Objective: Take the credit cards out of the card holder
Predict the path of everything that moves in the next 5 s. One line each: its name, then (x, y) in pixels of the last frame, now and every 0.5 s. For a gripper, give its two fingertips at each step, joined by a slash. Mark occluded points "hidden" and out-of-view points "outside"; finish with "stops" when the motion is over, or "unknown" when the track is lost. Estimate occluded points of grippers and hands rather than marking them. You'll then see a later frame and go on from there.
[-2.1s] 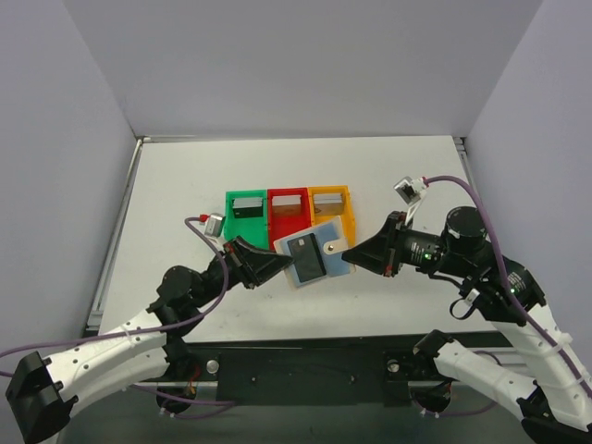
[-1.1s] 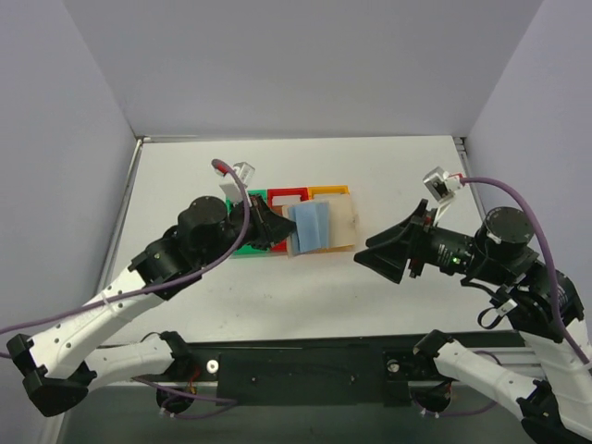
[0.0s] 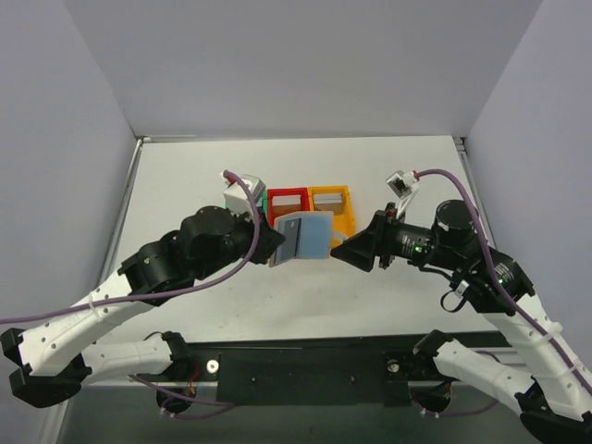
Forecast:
beige card holder with blue sleeves: (303, 237) (314, 240) (319, 240) (322, 240) (324, 240) (326, 240) (329, 240) stops
black credit card: (290, 240) (302, 242) (308, 242) (311, 242) (313, 243) (314, 243) (316, 242) stops
robot's left gripper: (279, 235)/(282, 236) (297, 241)/(299, 242) (293, 238)/(295, 239) (297, 238)/(298, 239) (299, 240)/(300, 240) (300, 240)/(300, 240) (302, 239)/(303, 240) (305, 236)/(305, 237) stops
robot's right gripper: (332, 251)/(342, 243) (314, 250)/(321, 244) (315, 247)/(322, 242) (316, 246)/(324, 241) (320, 246)/(328, 241) (321, 246)/(327, 241) (321, 246)/(327, 241) (326, 242)/(330, 239) stops

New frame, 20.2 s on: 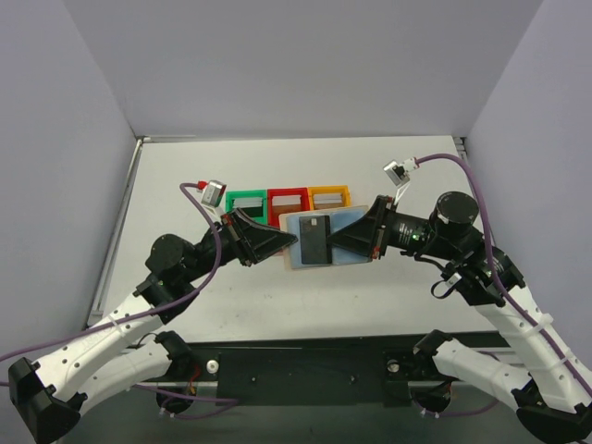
beige card holder with blue sleeves: (325, 238) (325, 238) (327, 239) (330, 238) (331, 235) stops
black credit card: (315, 240) (318, 240) (321, 240) (319, 239) (320, 237) (321, 234) (322, 234) (326, 234) stops
robot's left gripper: (295, 234)/(295, 234) (295, 234)/(295, 234) (298, 234)/(298, 235) (301, 234)/(301, 234) (302, 227)/(302, 228) (303, 225)/(303, 226) (303, 227)/(303, 227) (309, 226)/(309, 227) (312, 226)/(313, 227) (310, 227)/(310, 228) (306, 227)/(306, 227)

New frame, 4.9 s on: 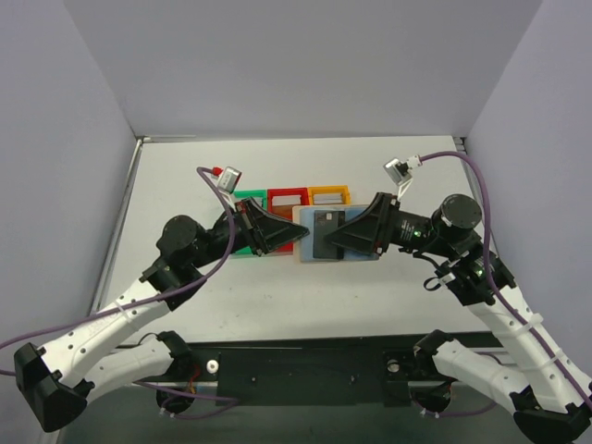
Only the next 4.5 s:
beige card holder with blue sleeves: (336, 233) (334, 232) (331, 232) (328, 233) (324, 235) (318, 235) (313, 245) (293, 257) (248, 255) (212, 254)
black credit card: (328, 235) (331, 234) (333, 234) (335, 235) (338, 237) (347, 240) (350, 241) (342, 238) hidden (248, 208)
robot's left gripper: (307, 227)/(307, 227) (304, 227)/(304, 227) (301, 226)/(301, 227) (299, 227)/(300, 228) (294, 229)/(294, 230) (288, 230)/(288, 230) (287, 239)/(288, 239) (271, 252)/(272, 253) (227, 254)/(229, 253) (192, 257)/(194, 256)
robot's right gripper: (325, 235)/(327, 232) (329, 234)/(330, 231) (331, 232)/(332, 231) (332, 232)/(332, 232) (335, 236)/(336, 235) (345, 239)/(346, 238) (347, 240)/(349, 239) (347, 244)/(349, 242) (318, 233)/(320, 230) (293, 226)/(294, 223)

